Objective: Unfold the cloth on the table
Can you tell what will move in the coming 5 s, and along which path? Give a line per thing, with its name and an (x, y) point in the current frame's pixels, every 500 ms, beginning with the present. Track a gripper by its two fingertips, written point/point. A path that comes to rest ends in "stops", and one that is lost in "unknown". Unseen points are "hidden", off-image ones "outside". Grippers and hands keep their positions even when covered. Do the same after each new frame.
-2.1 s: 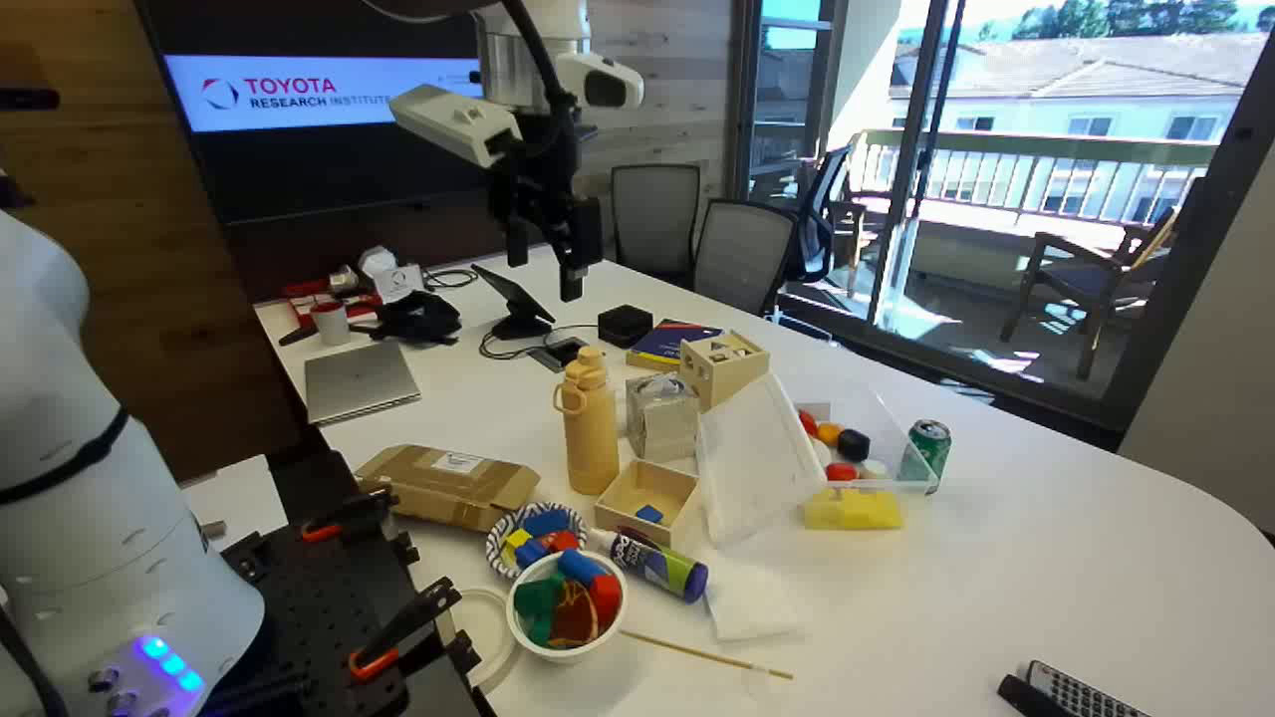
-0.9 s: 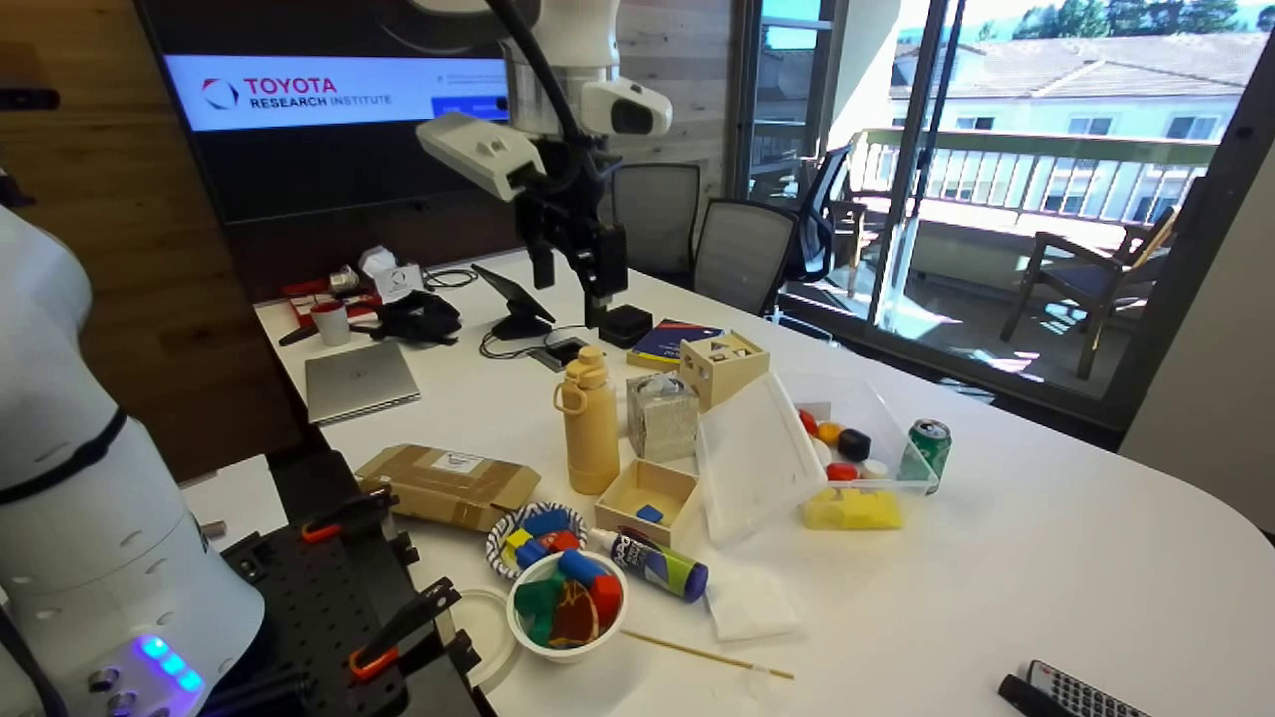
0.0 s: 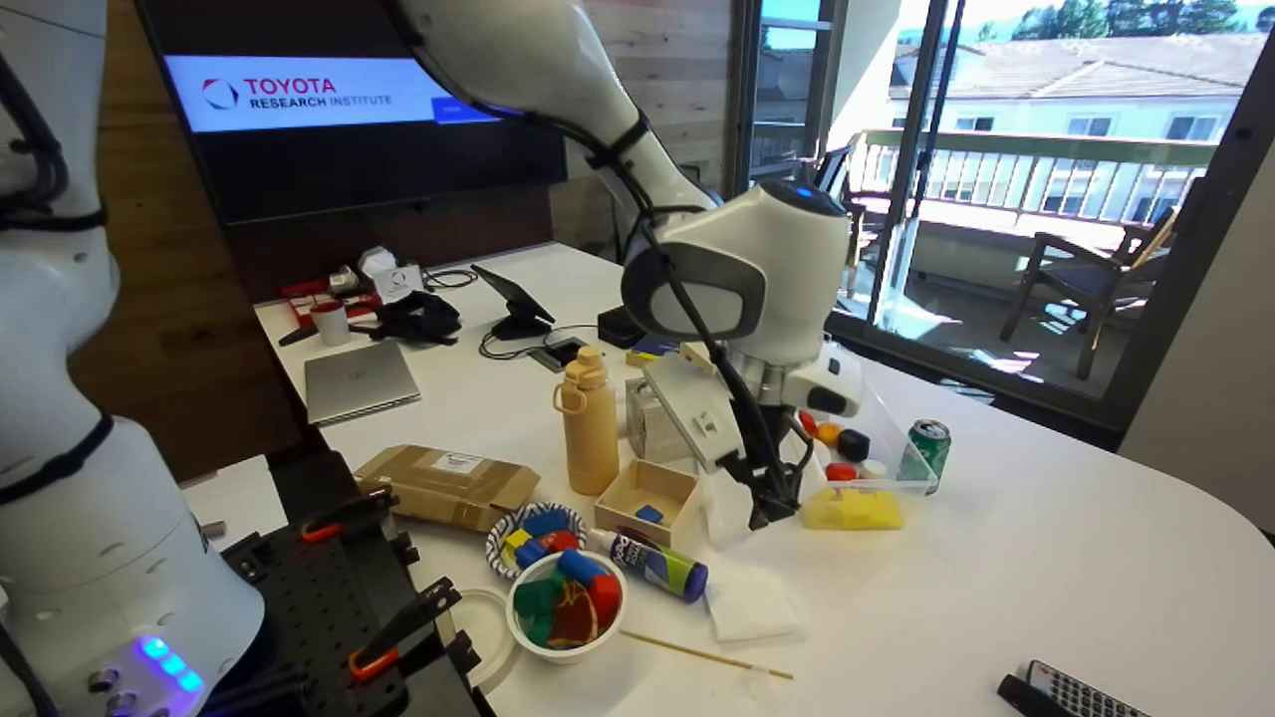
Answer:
white cloth: (751, 599) (751, 599) (752, 600) (755, 601) (761, 600) (768, 600) (798, 623) (826, 660) (826, 691) hidden hidden
gripper: (759, 523)/(718, 467) (791, 591)/(753, 530) (791, 625)/(757, 563) (776, 642)/(750, 584) (765, 635)/(755, 614) (786, 617)/(786, 616) (819, 642)/(819, 641) (848, 668)/(848, 666) (828, 715)/(828, 715) outside outside

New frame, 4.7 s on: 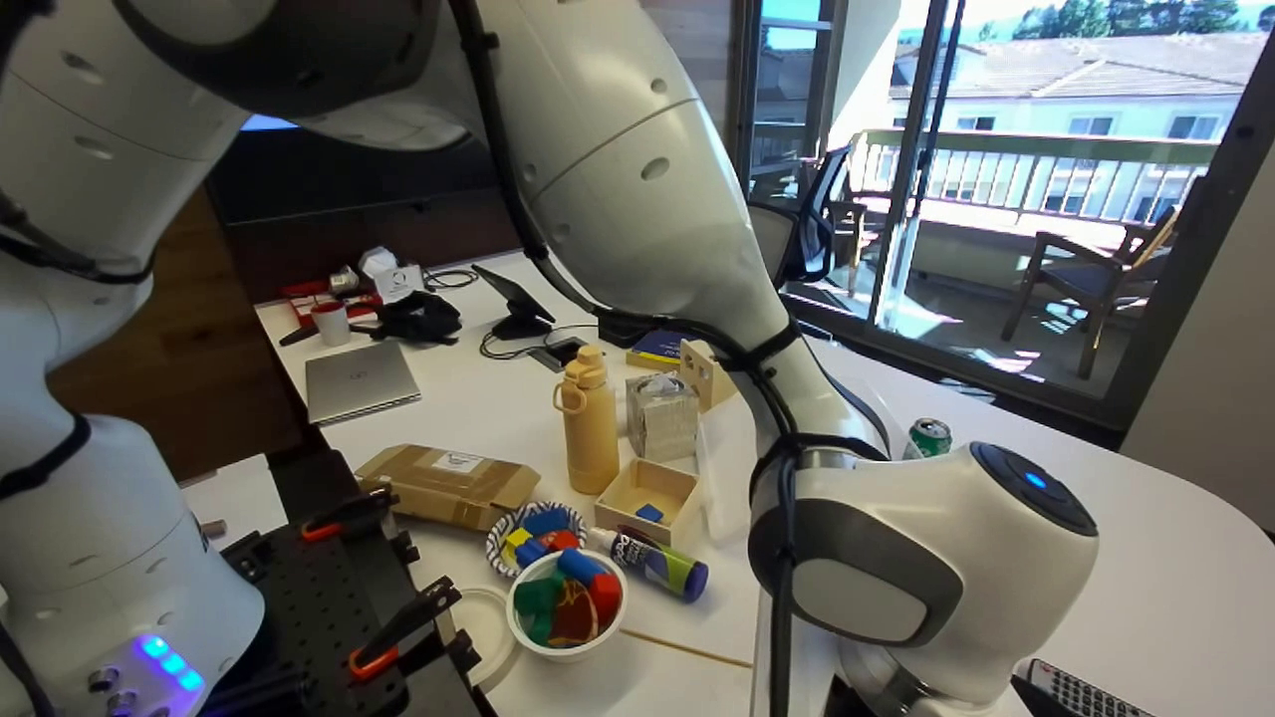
white cloth: hidden (839, 697) (838, 691) (833, 679) (832, 673) stops
gripper: outside outside outside/(846, 694) outside/(831, 658) outside/(840, 656) outside/(872, 704) outside/(887, 710) outside/(890, 713) outside outside outside

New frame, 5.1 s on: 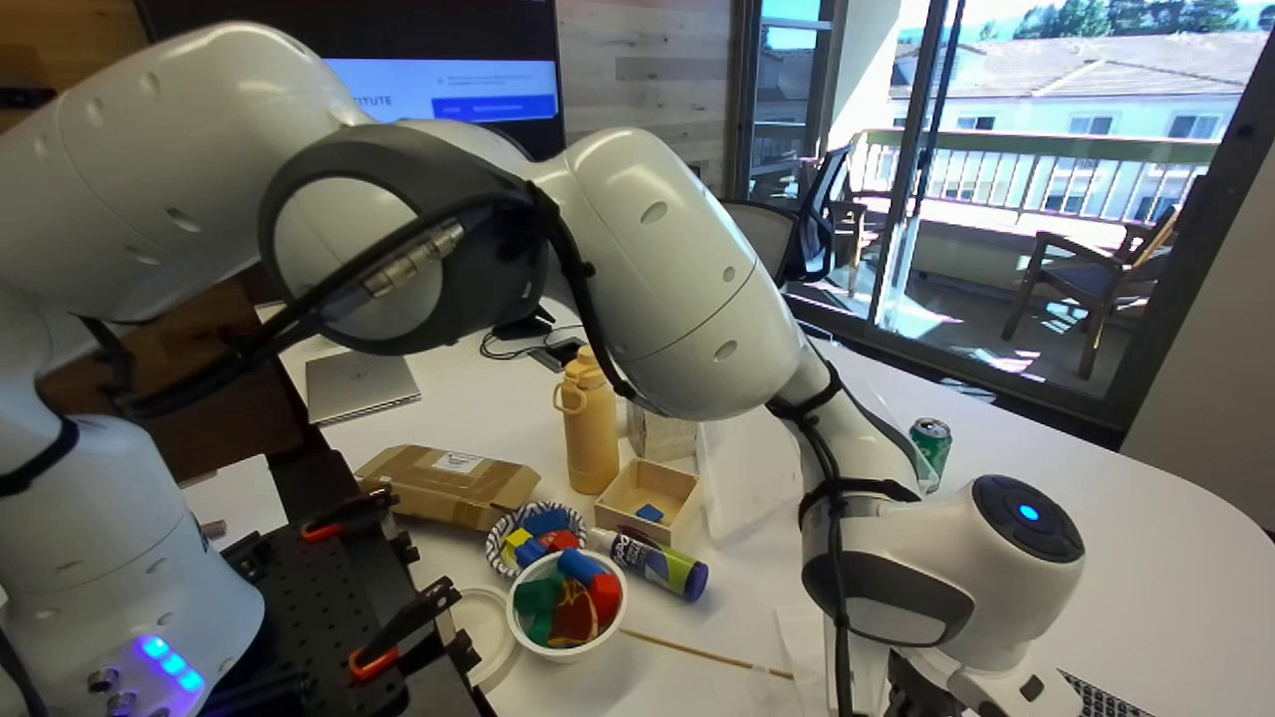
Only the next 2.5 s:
gripper: outside (863, 680)/(863, 679) (812, 635)/(812, 634) (721, 629)/(721, 628) (664, 658)/(664, 657) (652, 693)/(647, 670)

